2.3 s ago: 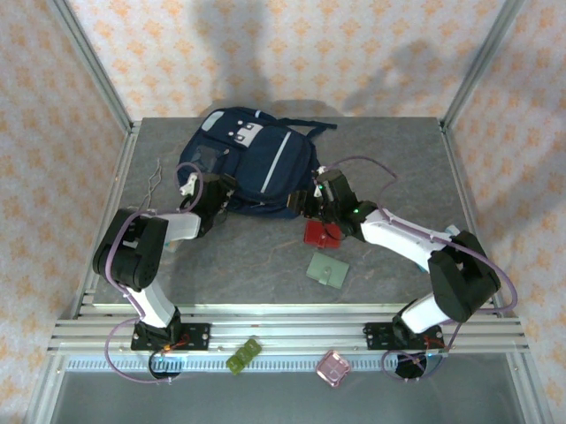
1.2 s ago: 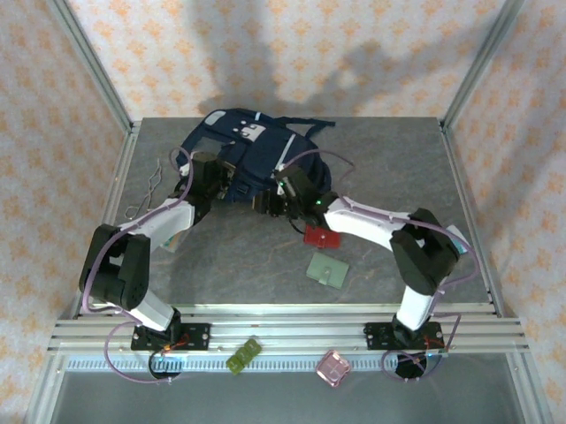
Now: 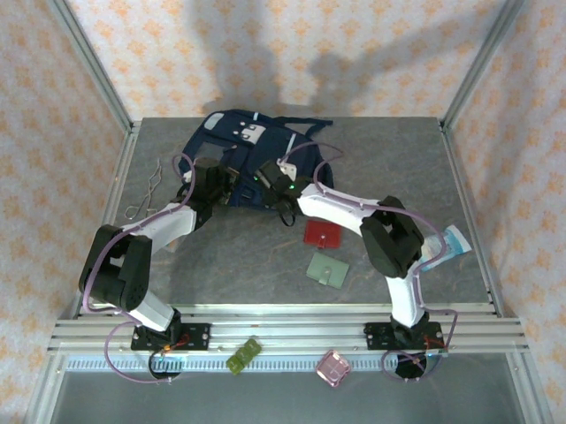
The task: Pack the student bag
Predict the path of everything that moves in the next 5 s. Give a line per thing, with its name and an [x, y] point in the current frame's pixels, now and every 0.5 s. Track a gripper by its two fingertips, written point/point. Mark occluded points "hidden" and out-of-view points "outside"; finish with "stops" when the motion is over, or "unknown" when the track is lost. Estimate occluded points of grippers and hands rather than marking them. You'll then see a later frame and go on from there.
navy blue backpack: [255, 160] [255, 160] [256, 161] [261, 162] [267, 165] [265, 166] [263, 166] [262, 167] [274, 166] stops
left gripper: [239, 174]/[235, 181] [240, 175]/[236, 182] [241, 175]/[238, 182] [241, 167]/[238, 174] [240, 162]/[236, 177] [254, 186]/[248, 199] [254, 190]/[250, 199] [250, 190]/[249, 195] [239, 168]/[237, 175] [245, 172]/[242, 179] [254, 183]/[251, 190]
right gripper: [263, 194]/[264, 201] [267, 197]/[268, 203] [277, 196]/[279, 203] [282, 199]/[283, 207] [265, 204]/[267, 216] [261, 203]/[263, 217] [281, 199]/[282, 211] [307, 194]/[307, 203] [283, 202]/[284, 213] [273, 203]/[275, 215] [268, 203]/[270, 216]

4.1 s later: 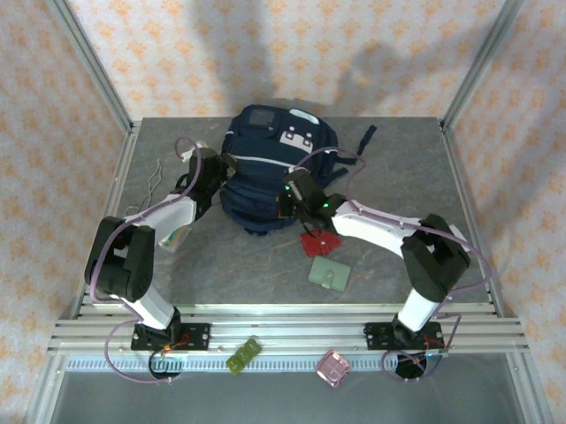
navy blue backpack: [276, 166] [277, 166] [278, 165] [278, 165] [281, 164] [283, 163] [283, 163] [283, 162] [287, 161] stops
left gripper: [237, 163]/[234, 170] [247, 174]/[244, 182] [256, 185]/[253, 193] [257, 188]/[253, 195] [253, 175]/[250, 181] [257, 177]/[252, 185] [261, 188]/[256, 196] [260, 189]/[256, 196] [257, 183]/[254, 189] [255, 176]/[251, 182] [250, 180]/[247, 186]
right gripper: [278, 203]/[279, 215] [272, 203]/[274, 215] [267, 203]/[268, 216] [285, 198]/[286, 211] [286, 196]/[287, 208] [275, 197]/[277, 210] [275, 198]/[277, 210] [288, 190]/[289, 201] [307, 180]/[307, 189] [314, 190]/[314, 199] [304, 182]/[303, 191]

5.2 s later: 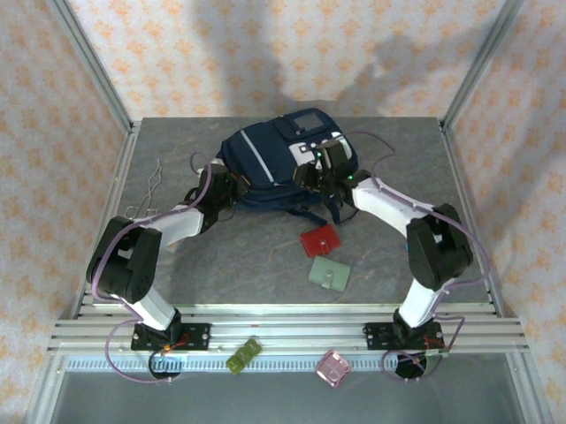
navy blue backpack: [288, 162] [286, 162] [284, 163] [282, 164] [276, 168] [277, 170] [278, 170] stops
left gripper: [249, 184]/[246, 190] [248, 185]/[245, 191] [249, 185]/[245, 192] [260, 181]/[254, 193] [284, 186]/[279, 199] [288, 185]/[285, 195] [289, 183]/[286, 192] [290, 181]/[287, 190] [275, 179]/[273, 187] [269, 178]/[266, 188] [267, 188]/[264, 197]
right gripper: [295, 173]/[295, 182] [291, 171]/[292, 179] [288, 168]/[290, 175] [288, 165]/[290, 171] [286, 165]/[289, 170] [285, 164]/[287, 169] [285, 162]/[288, 167] [286, 160]/[288, 165] [283, 161]/[285, 166] [283, 164]/[285, 169] [283, 166]/[286, 172]

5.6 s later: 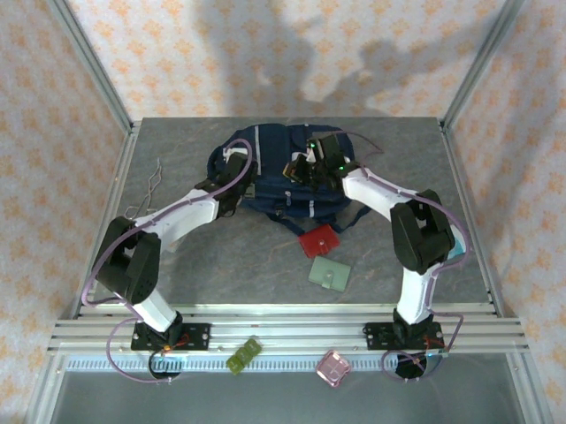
navy blue backpack: [282, 171] [277, 168] [271, 163] [272, 163] [272, 163] [273, 163] [273, 163] [274, 163] [274, 163] [273, 164] [267, 165]
left gripper: [255, 187]/[252, 196] [265, 195]/[262, 204] [278, 203]/[275, 213] [281, 204]/[277, 213] [279, 204]/[276, 214] [279, 200]/[275, 211] [278, 196]/[273, 207] [279, 198]/[274, 208] [268, 196]/[264, 205] [255, 193]/[253, 203] [271, 200]/[268, 210]
right gripper: [284, 170]/[287, 176] [287, 162]/[289, 167] [288, 153]/[290, 159] [284, 171]/[288, 178] [282, 177]/[286, 183] [283, 176]/[286, 182] [283, 174]/[286, 180] [284, 172]/[287, 178] [284, 171]/[287, 177] [286, 169]/[289, 175] [294, 161]/[297, 167]

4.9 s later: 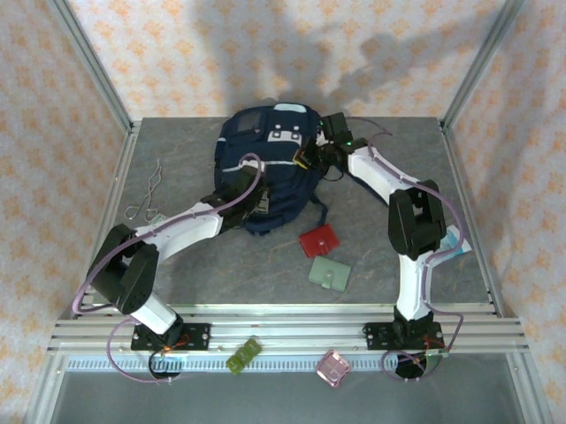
left gripper: [269, 200]/[265, 209] [280, 201]/[277, 211] [276, 205]/[272, 214] [266, 209]/[263, 218] [275, 209]/[272, 218] [272, 209]/[269, 218] [261, 201]/[258, 210] [269, 199]/[266, 208] [274, 195]/[271, 204] [276, 190]/[273, 199] [276, 188]/[273, 197]
right gripper: [294, 158]/[297, 163] [294, 174]/[298, 180] [294, 175]/[299, 180] [298, 159]/[302, 165] [293, 166]/[297, 173] [283, 177]/[287, 183] [279, 175]/[284, 181] [282, 166]/[287, 174] [287, 162]/[291, 172] [322, 200]/[321, 210] [334, 224]/[332, 234]

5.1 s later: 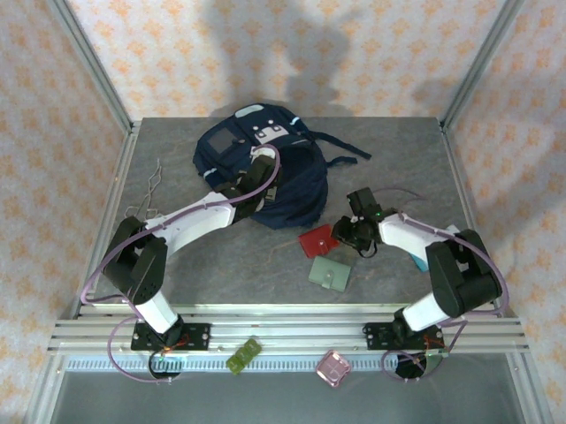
red wallet: [319, 241] [318, 241] [314, 241] [313, 240] [310, 234] [306, 217] [298, 184] [284, 172] [271, 171] stops
right gripper: [335, 227]/[333, 238] [334, 227]/[331, 238] [326, 226]/[323, 238] [324, 227]/[320, 238] [322, 226]/[321, 236] [317, 206]/[316, 214] [313, 177]/[312, 183] [295, 166]/[294, 172] [278, 163]/[277, 171] [284, 165]/[282, 178] [308, 167]/[303, 178]

